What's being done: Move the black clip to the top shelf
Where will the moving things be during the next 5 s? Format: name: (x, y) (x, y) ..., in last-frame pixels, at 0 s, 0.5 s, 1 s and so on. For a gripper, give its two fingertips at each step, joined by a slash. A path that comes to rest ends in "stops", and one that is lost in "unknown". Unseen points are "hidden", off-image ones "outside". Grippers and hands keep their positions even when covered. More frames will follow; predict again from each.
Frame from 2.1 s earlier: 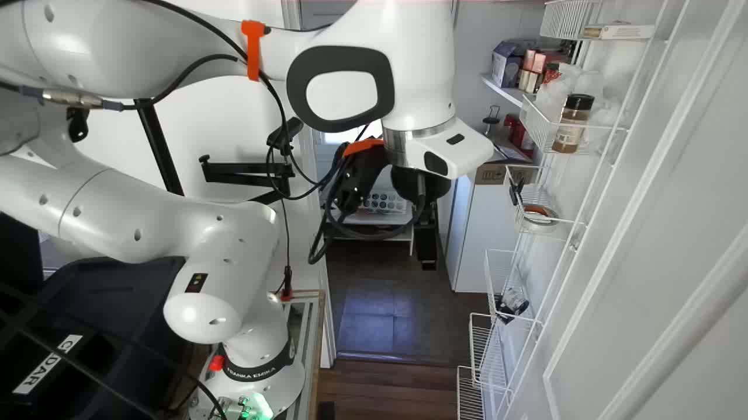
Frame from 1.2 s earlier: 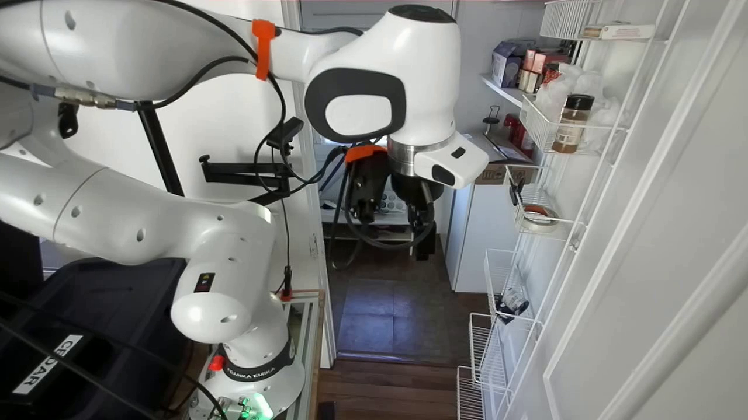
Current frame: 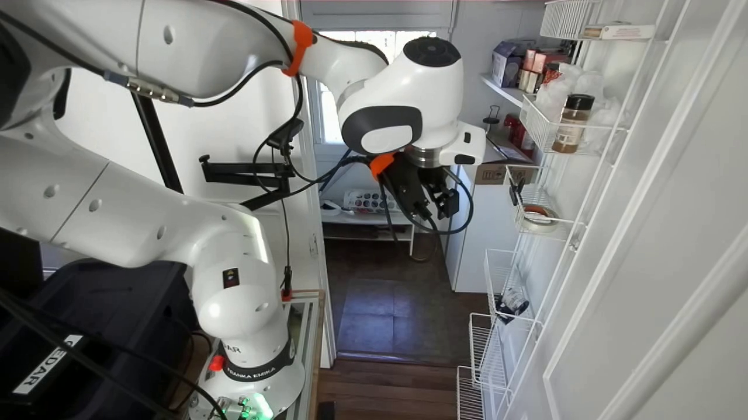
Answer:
gripper: (442, 217)/(418, 191) (463, 203)/(435, 180) (466, 196)/(437, 175) (467, 196)/(438, 175) (495, 203)/(460, 188) (511, 194)/(471, 188) (516, 190)/(475, 188) (523, 189)/(483, 190) (533, 187)/(492, 190) stops

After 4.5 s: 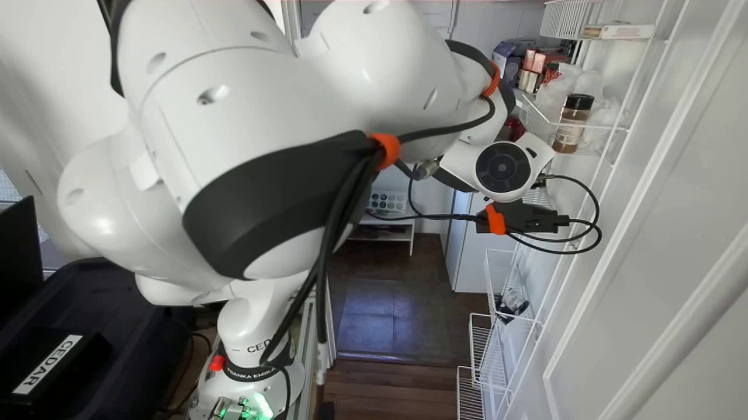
gripper: (529, 186)/(490, 188) (533, 182)/(494, 186) (535, 178)/(498, 181) (525, 177)/(508, 178) (530, 178)/(503, 179) (524, 180)/(506, 180) (519, 178)/(513, 178) (517, 170)/(511, 171) (514, 159)/(508, 160) (499, 168)/(493, 168) (482, 168)/(476, 167)

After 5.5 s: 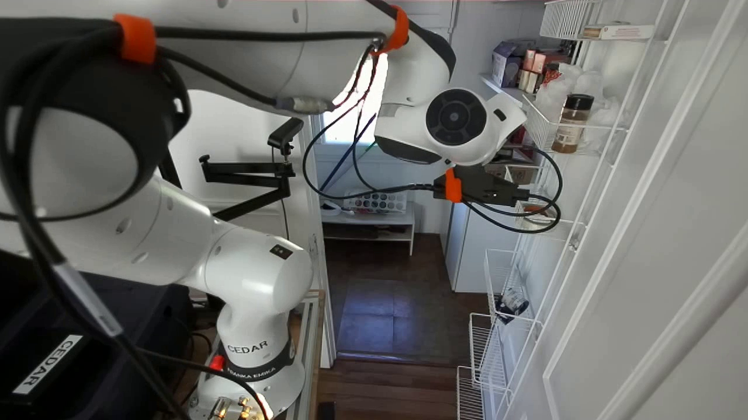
gripper: (485, 159)/(479, 159) (486, 138)/(480, 138) (495, 102)/(488, 102) (513, 91)/(506, 93) (528, 85)/(520, 87) (534, 85)/(527, 87) (532, 87)/(525, 89) (536, 93)/(529, 95) (544, 91)/(524, 97) (554, 88)/(511, 101) (545, 92)/(501, 105)

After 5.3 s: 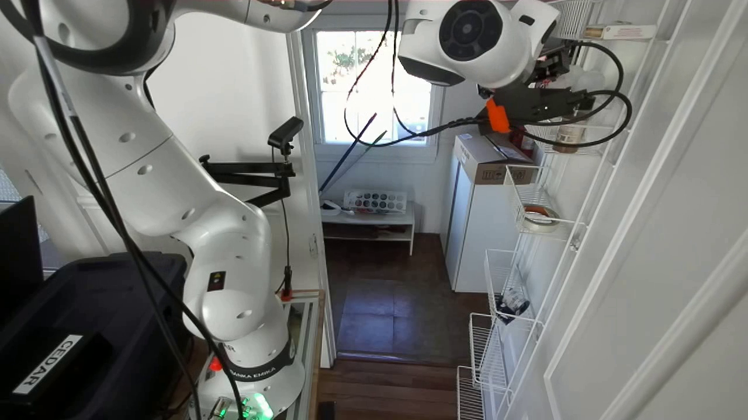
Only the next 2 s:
gripper: (552, 78)/(506, 93) (549, 84)/(504, 96) (542, 96)/(497, 106) (536, 100)/(488, 103) (521, 107)/(471, 102)

